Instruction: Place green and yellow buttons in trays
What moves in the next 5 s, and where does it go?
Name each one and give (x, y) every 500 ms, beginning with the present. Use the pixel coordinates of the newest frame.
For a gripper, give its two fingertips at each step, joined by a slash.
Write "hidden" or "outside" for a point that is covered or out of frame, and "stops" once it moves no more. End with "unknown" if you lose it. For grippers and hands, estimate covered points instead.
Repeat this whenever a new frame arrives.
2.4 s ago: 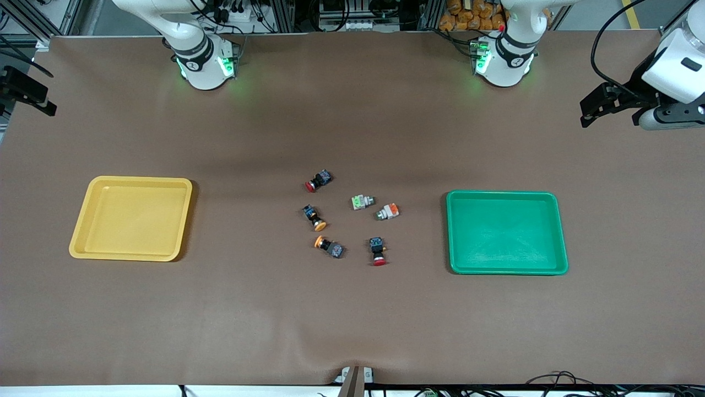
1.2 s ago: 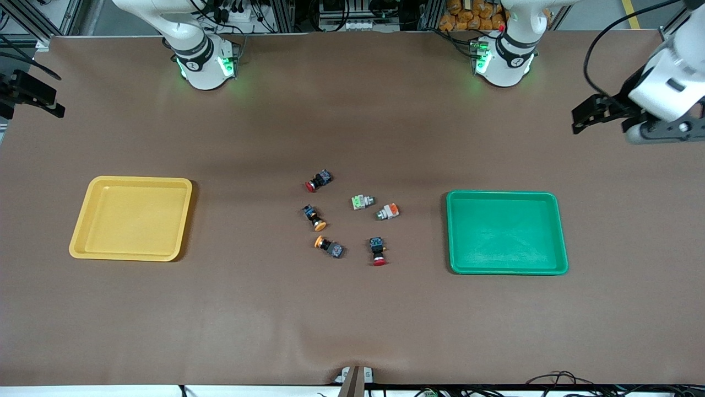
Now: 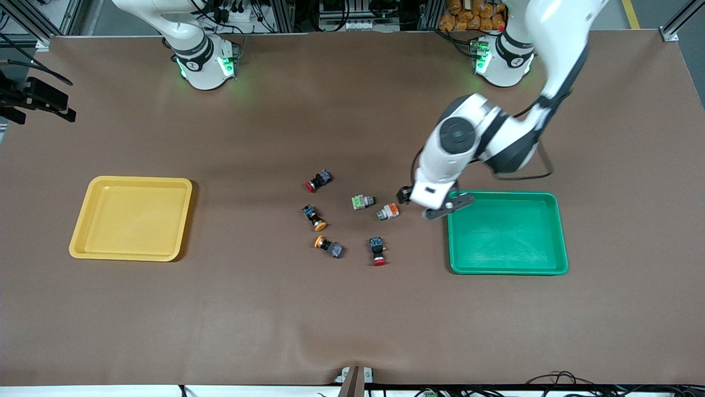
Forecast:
white button with orange end: (388, 212) hidden hidden hidden hidden hidden hidden (522, 235) stops
yellow-capped black button: (314, 217) (314, 217) (314, 217) (314, 217) (314, 217) (314, 217) (314, 217) (314, 217) (314, 217) (302, 212) (289, 205)
robot's left gripper: (406, 202)/(435, 190) (378, 213)/(402, 200) (375, 214)/(399, 201) (381, 220)/(398, 212) (445, 240)/(463, 230) (501, 239)/(519, 229) (507, 241)/(530, 227) (468, 236)/(492, 219) (397, 213)/(421, 196) (367, 208)/(391, 193) (361, 207)/(385, 194)
robot's right gripper: (27, 120)/(74, 118) (33, 121)/(79, 119) (70, 123)/(111, 118) (113, 142)/(150, 135) (150, 171)/(184, 163) (217, 206)/(250, 195) (272, 221)/(302, 212) (295, 227)/(322, 220) (295, 224)/(322, 217) (309, 216)/(325, 212) (293, 212)/(303, 210)

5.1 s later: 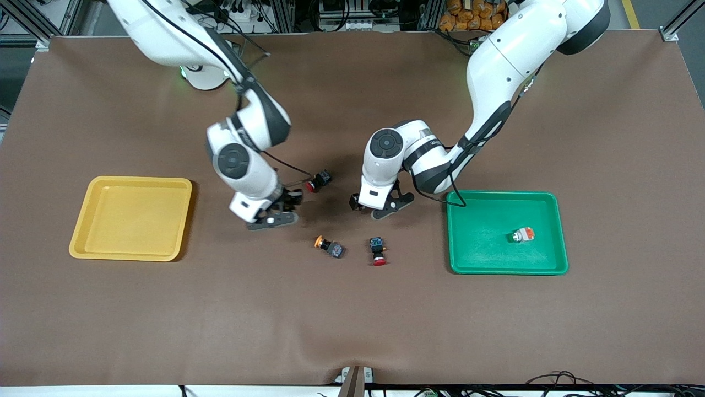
yellow-capped black button: (286, 204) (217, 208) (152, 209) (125, 206) (122, 207) (125, 208) (125, 208) (125, 208) (125, 208) hidden (125, 208)
robot's left gripper: (360, 207)/(384, 195) (350, 206)/(375, 196) (350, 206)/(375, 198) (362, 218)/(380, 211) (441, 231)/(460, 221) (482, 226)/(500, 216) (488, 233)/(513, 219) (541, 224)/(574, 209) (596, 207)/(636, 196) (626, 185)/(673, 181) (603, 167)/(650, 163)
robot's right gripper: (282, 209)/(293, 207) (222, 207)/(232, 203) (145, 211)/(155, 204) (111, 206)/(118, 197) (116, 211)/(121, 202) (112, 216)/(122, 199) (106, 212)/(118, 193) (124, 204)/(136, 187) (154, 212)/(169, 189) (189, 224)/(204, 200) (239, 232)/(260, 211)

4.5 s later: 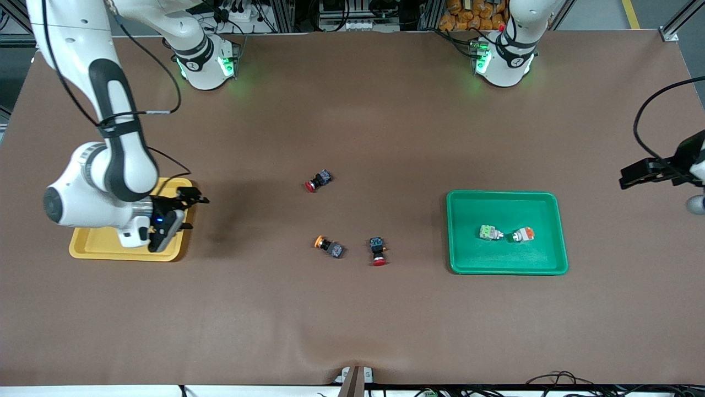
yellow-capped black button: (329, 247) (329, 247) (329, 247) (329, 247) (329, 247) (328, 249) (309, 241) (238, 222) (183, 210) (162, 209) (162, 210)
robot's left gripper: (623, 186)/(671, 182) (604, 163)/(652, 160) (603, 137)/(650, 133) (602, 144)/(648, 140) (602, 143)/(649, 139) (608, 143)/(653, 138) (612, 144)/(657, 139) (617, 145)/(663, 140) stops
robot's right gripper: (193, 225)/(208, 201) (244, 232)/(265, 211) (283, 239)/(307, 219) (306, 258)/(330, 238) (321, 259)/(343, 240) (328, 258)/(339, 249) (309, 250)/(320, 242) (241, 227)/(252, 219) (175, 212)/(186, 205) (153, 214)/(168, 204) (135, 209)/(157, 194)

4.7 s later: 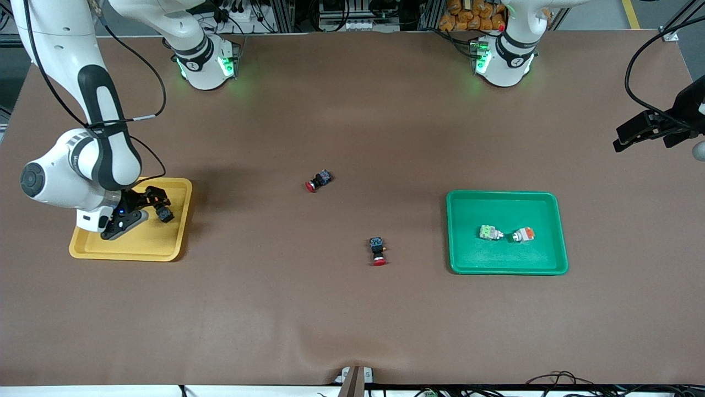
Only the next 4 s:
robot's left gripper: (618, 149)/(664, 144) (618, 150)/(664, 145) (617, 151)/(663, 147) (617, 151)/(663, 147) (610, 148)/(656, 144) (606, 143)/(652, 140) (607, 139)/(654, 135) stops
robot's right gripper: (146, 216)/(167, 203) (125, 202)/(145, 185) (118, 185)/(137, 169) (119, 162)/(147, 155) (96, 145)/(132, 142) (45, 134)/(90, 133) (21, 124)/(70, 123) (20, 87)/(66, 90) (13, 92)/(56, 96)

